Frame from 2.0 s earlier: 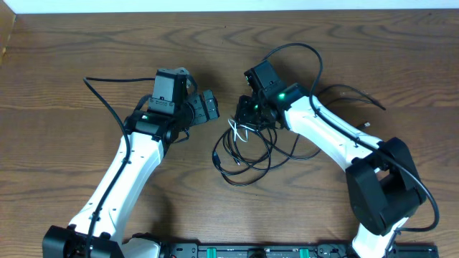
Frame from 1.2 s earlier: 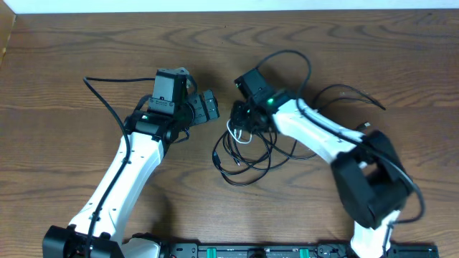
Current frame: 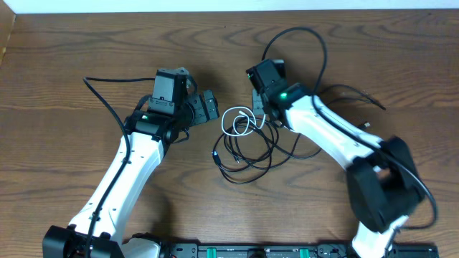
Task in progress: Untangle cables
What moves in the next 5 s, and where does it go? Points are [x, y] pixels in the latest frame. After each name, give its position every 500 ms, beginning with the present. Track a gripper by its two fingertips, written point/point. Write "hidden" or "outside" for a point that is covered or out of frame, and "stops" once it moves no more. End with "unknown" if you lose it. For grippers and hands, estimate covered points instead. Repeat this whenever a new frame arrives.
robot's right gripper: [266, 98]/[272, 98] [267, 97]/[284, 96] [249, 136]/[259, 125] [243, 150]/[252, 137] [239, 150]/[247, 136] [241, 147]/[249, 132] [237, 147]/[245, 131] [238, 147]/[244, 133] [240, 143]/[243, 135] [236, 145]/[240, 131] [239, 141]/[239, 141]

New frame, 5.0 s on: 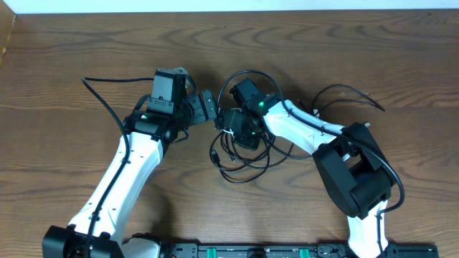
white cable: [257, 122] [261, 133] [267, 130] [265, 127] [263, 126] [263, 126] [262, 126] [262, 126] [264, 119] [272, 86] [281, 44]
coiled black cable: [252, 150] [256, 162] [261, 163] [260, 161] [258, 158] [258, 158] [258, 158] [258, 158] [256, 153] [261, 136] [274, 102]
black cable with folded bend: [316, 123] [317, 127] [319, 127] [319, 126] [319, 125] [319, 125] [319, 125] [319, 125] [319, 124] [321, 116] [327, 102]
robot's right gripper: [239, 140]/[239, 140] [245, 170]/[245, 170] [240, 143]/[240, 143] [260, 78]/[260, 78] [253, 91]/[260, 89] [226, 124]/[240, 115] [220, 140]/[228, 135] [225, 139]/[225, 139] [242, 96]/[242, 96] [262, 43]/[262, 43] outside

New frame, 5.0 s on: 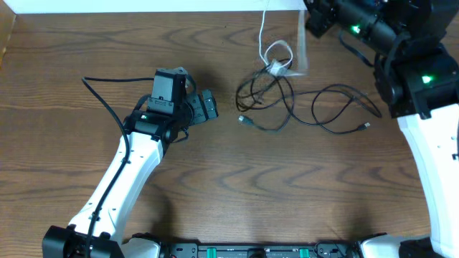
white cable: [281, 44] [282, 37] [283, 30] [301, 28] [354, 49] [416, 89] [420, 100] [425, 96] [432, 106] [454, 140] hidden
coiled black cable: [274, 102] [271, 101] [267, 100] [266, 97] stops
robot's right gripper: outside [283, 14]/[283, 14] outside [347, 18]/[347, 18] outside outside outside outside outside outside outside

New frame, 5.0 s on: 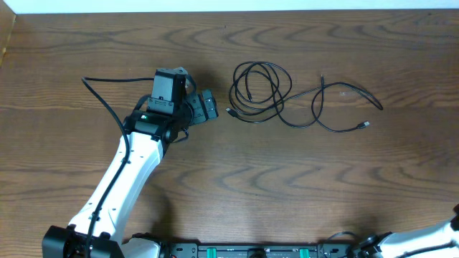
white cable: hidden hidden hidden hidden hidden hidden [458, 133] [458, 128] hidden [456, 166] [454, 149]

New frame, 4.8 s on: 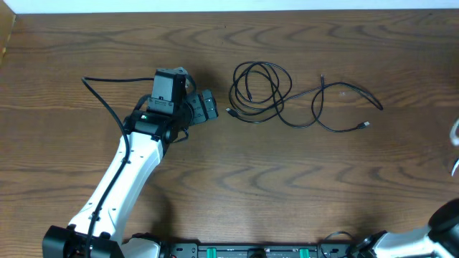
white cable: [456, 146] [450, 154] stops
coiled black cable: [266, 95] [266, 95] [266, 95] [266, 95] [266, 95] [266, 95] [266, 95] [265, 95] [264, 98] [261, 106] [262, 125]
black cable with folded bend: [325, 100] [325, 100] [325, 100] [325, 100] [325, 100] [325, 100] [325, 100] [325, 100] [325, 100] [322, 103] [320, 110]
robot's right gripper: outside outside outside [413, 71]/[434, 81] [319, 68]/[353, 76] [274, 88]/[293, 96] [270, 102]/[285, 110] [271, 102]/[281, 108] [276, 111]/[276, 111] [273, 85]/[273, 85] [284, 97]/[284, 97]

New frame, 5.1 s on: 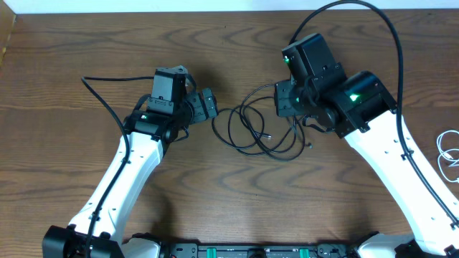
coiled black cable: [263, 129] [263, 130] [263, 130] [263, 130] [262, 130] [263, 127] [265, 124] [266, 121] [269, 123] [273, 130] [275, 139]
black cable with folded bend: [320, 112] [320, 112] [320, 112] [320, 112] [320, 112] [318, 110] [317, 109] [316, 108] [316, 106] [312, 106] [307, 108]
robot's left gripper: [182, 110]/[214, 99] [182, 110]/[214, 99] [182, 109]/[214, 99] [178, 111]/[210, 101] [177, 113]/[209, 103] [185, 115]/[217, 105] [200, 117]/[228, 104] [225, 116]/[236, 112] [216, 119]/[222, 116] [229, 114]/[231, 114] [236, 107]/[238, 107]
robot's right gripper: [282, 95]/[289, 95] [275, 90]/[304, 88] [261, 126]/[287, 122] [250, 151]/[261, 144] [257, 142]/[257, 142] [260, 105]/[260, 105] [268, 100]/[268, 100] [269, 101]/[269, 101] [348, 90]/[348, 90] [361, 94]/[361, 94] [314, 106]/[329, 108]

